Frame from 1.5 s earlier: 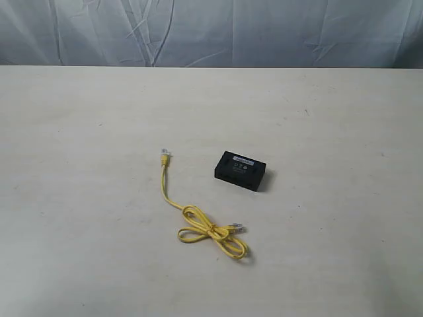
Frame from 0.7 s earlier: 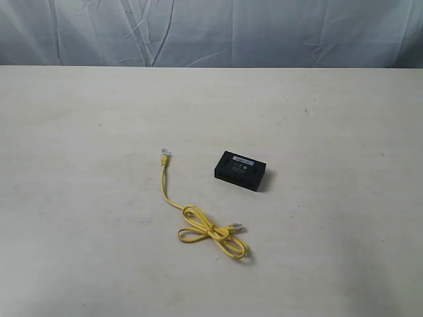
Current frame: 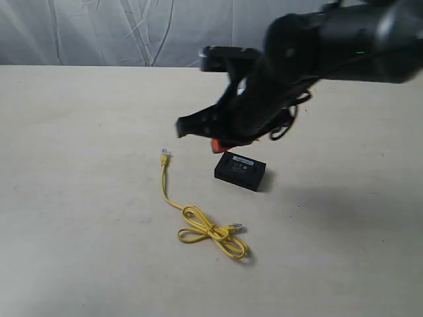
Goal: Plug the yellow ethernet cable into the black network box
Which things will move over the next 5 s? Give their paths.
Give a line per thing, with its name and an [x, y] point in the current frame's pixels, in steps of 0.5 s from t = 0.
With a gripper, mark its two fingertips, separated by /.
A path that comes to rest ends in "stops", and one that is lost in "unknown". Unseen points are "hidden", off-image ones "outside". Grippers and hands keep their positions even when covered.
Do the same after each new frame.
yellow ethernet cable: [204, 221] [204, 221] [204, 221] [230, 224] [293, 233] [357, 241] [344, 223] [313, 198] [294, 180] [279, 163] [279, 170]
black network box: [240, 171] [240, 171] [240, 171] [240, 171] [240, 171] [240, 171] [235, 166] [230, 159] [221, 158] [213, 161] [208, 176]
robot's left gripper: outside outside outside outside outside outside outside outside outside [103, 146]/[103, 146] [131, 124]/[131, 124]
robot's right gripper: [214, 149]/[214, 149] [157, 170]/[157, 170] [151, 172]/[171, 170] [164, 179]/[166, 179] [214, 176]/[215, 175] [308, 193]/[310, 193] [280, 183]/[281, 183] [255, 161]/[256, 161] [235, 127]/[237, 127] [219, 147]/[220, 147] [221, 141]/[222, 141]

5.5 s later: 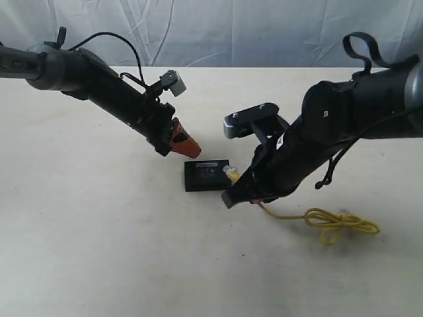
yellow ethernet cable: [319, 215] [320, 215] [322, 212] [326, 207] [329, 201] [314, 207] [315, 206] [317, 205] [317, 205] [315, 205] [313, 207]
robot's left gripper: [200, 155]/[200, 155] [198, 169]/[198, 169] [194, 159]/[195, 159] [194, 159]/[194, 159] [183, 149]/[183, 149] [176, 159]/[176, 159] [192, 157]/[192, 158] [201, 163]/[201, 163] stops
robot's right gripper: [251, 197]/[252, 196] [248, 207]/[249, 206] [261, 194]/[262, 193] [257, 191]/[258, 190] [264, 189]/[265, 188] [249, 205]/[250, 204] [250, 204]/[250, 203] stops

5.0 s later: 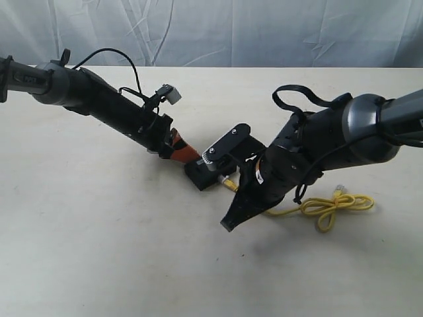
robot's left gripper: [201, 163]/[201, 163] [201, 164]/[201, 164] [200, 163]/[200, 163] [136, 112]/[136, 112] [43, 85]/[43, 85] [4, 103]/[4, 103] stops
robot's right gripper: [249, 201]/[250, 200] [240, 200]/[241, 200] [227, 199]/[241, 190] [254, 166]/[254, 165] [346, 141]/[346, 141] [376, 117]/[376, 117] outside outside outside outside outside

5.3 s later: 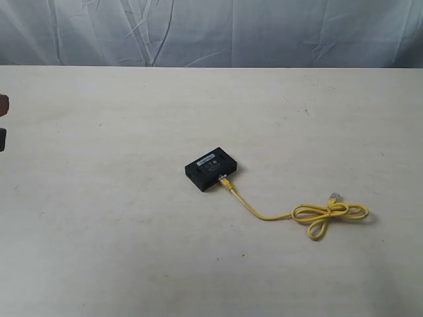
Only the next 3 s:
robot's left gripper: [1, 102]/[1, 103] outside outside outside outside stops

